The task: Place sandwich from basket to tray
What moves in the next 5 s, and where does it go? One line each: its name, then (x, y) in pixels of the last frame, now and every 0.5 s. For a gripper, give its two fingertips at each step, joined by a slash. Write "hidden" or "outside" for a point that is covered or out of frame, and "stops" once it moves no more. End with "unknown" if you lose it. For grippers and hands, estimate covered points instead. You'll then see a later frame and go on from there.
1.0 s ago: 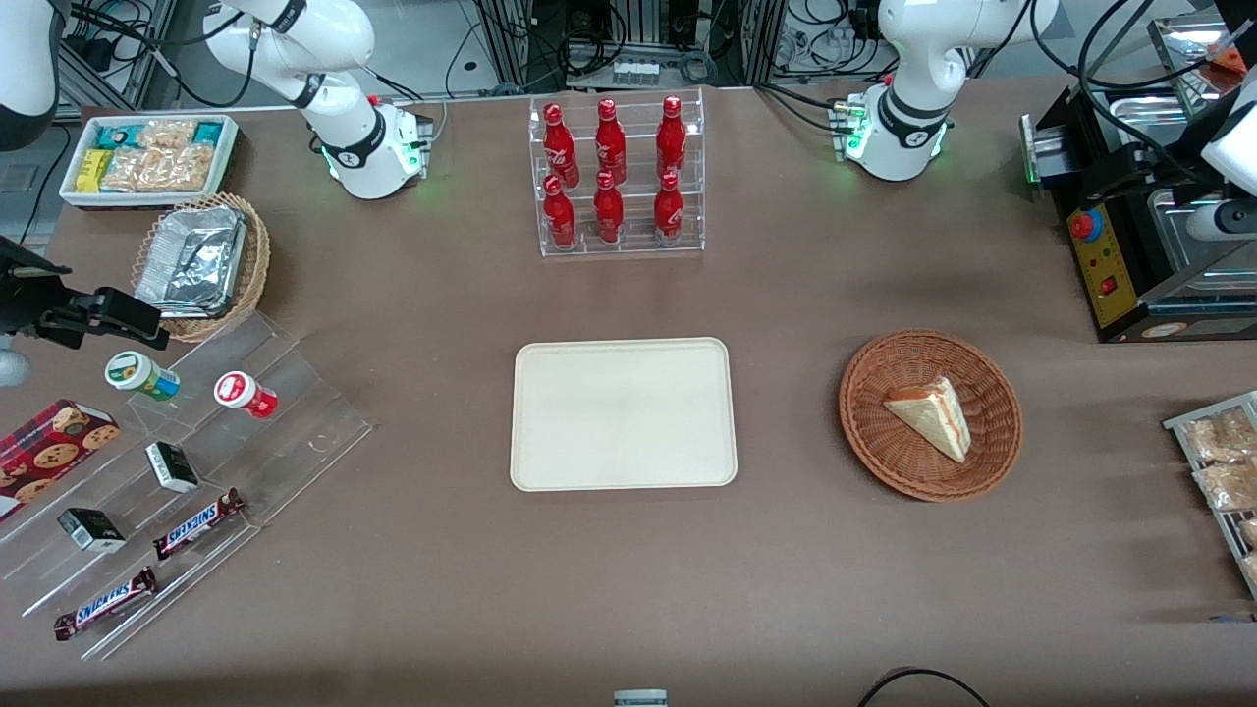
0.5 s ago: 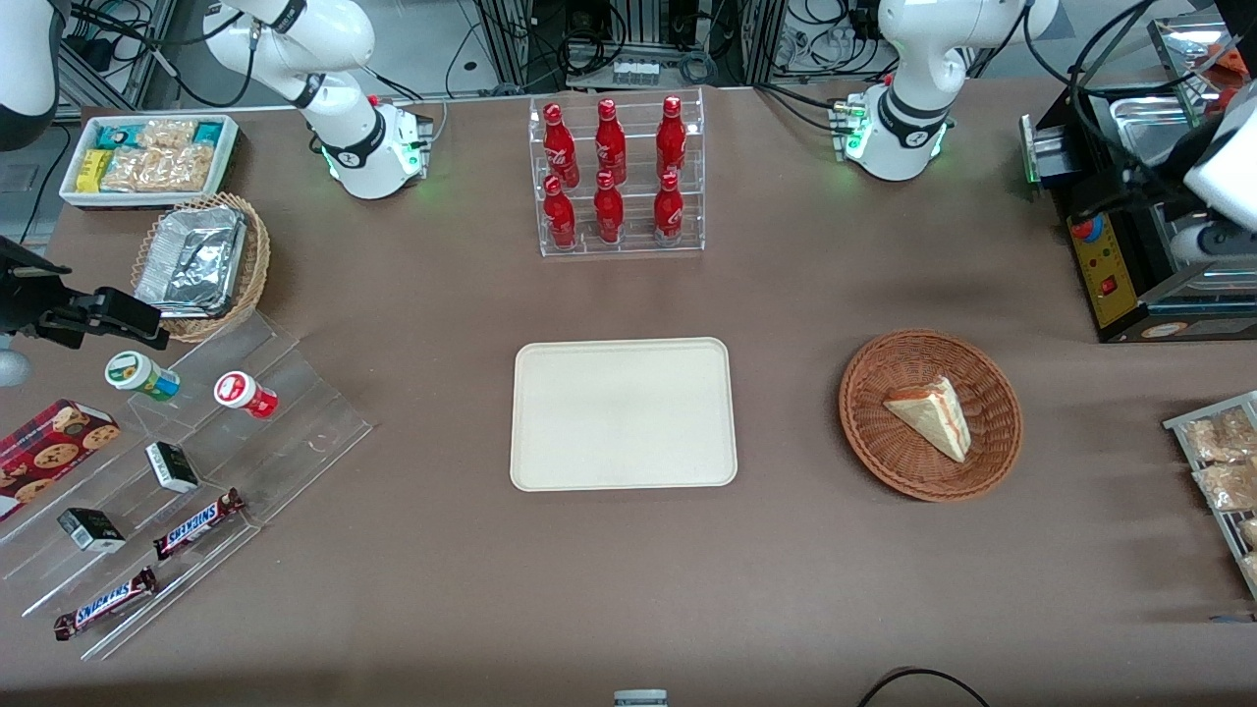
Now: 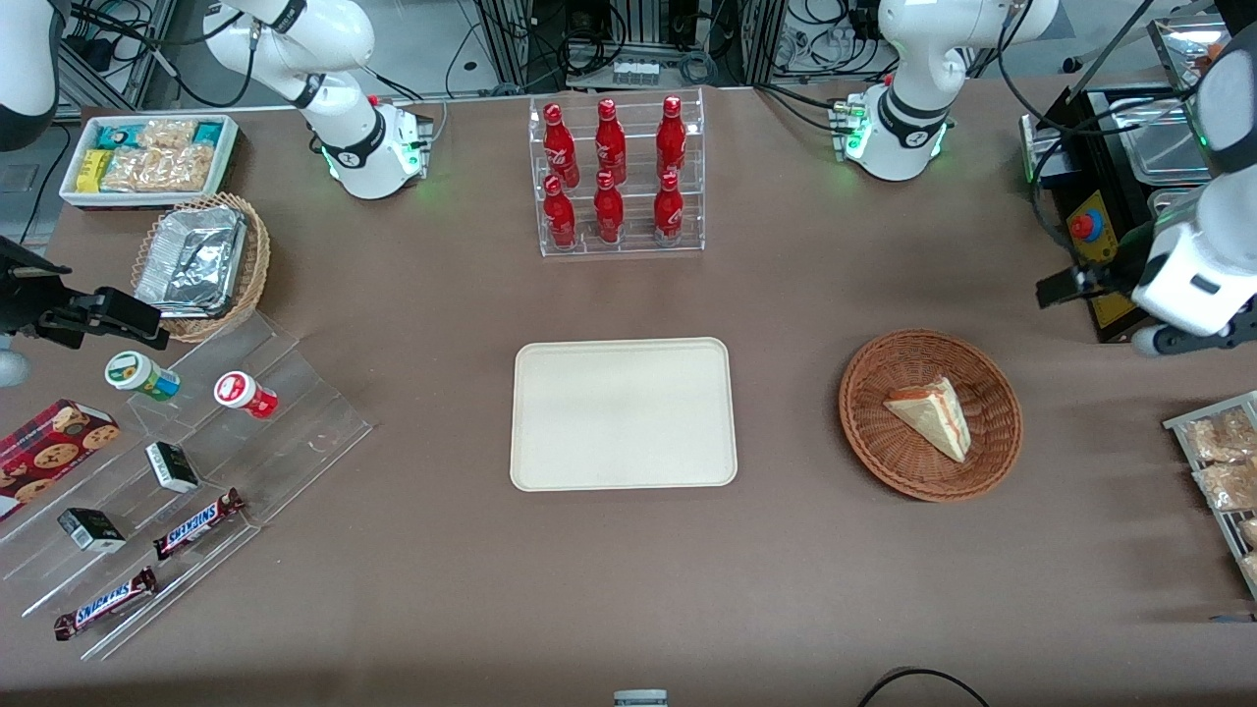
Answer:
triangular sandwich: (935, 416) (935, 416) (935, 416) (935, 416) (935, 416) (935, 417) (935, 420) (935, 419) (864, 388) (745, 398) (652, 414)
gripper: (1043, 299)/(1117, 284) (1004, 353)/(1057, 318) (963, 385)/(1000, 347) (952, 402)/(987, 365) (935, 419)/(967, 382) (915, 419)/(947, 383) (923, 413)/(937, 397) (933, 408)/(941, 400) (861, 366)/(869, 361) (725, 356)/(734, 353) (622, 382)/(631, 381)

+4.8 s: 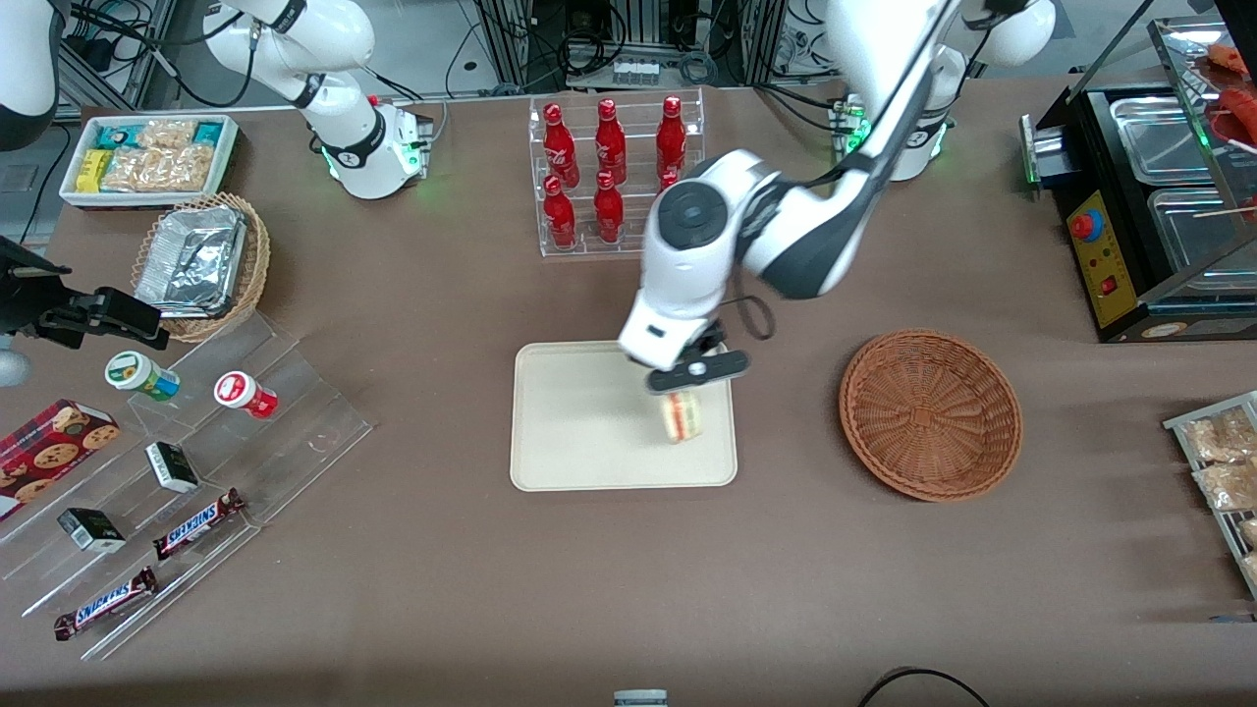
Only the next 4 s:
triangular sandwich: (680, 410) (623, 418) (615, 418) stops
gripper: (666, 369)/(675, 366) (615, 382)/(623, 381) (610, 387)/(618, 386) (599, 387)/(629, 386) (583, 391)/(641, 388) (649, 361)/(715, 344) (777, 332)/(848, 308) (927, 312)/(1004, 292) (1055, 262)/(1139, 253)

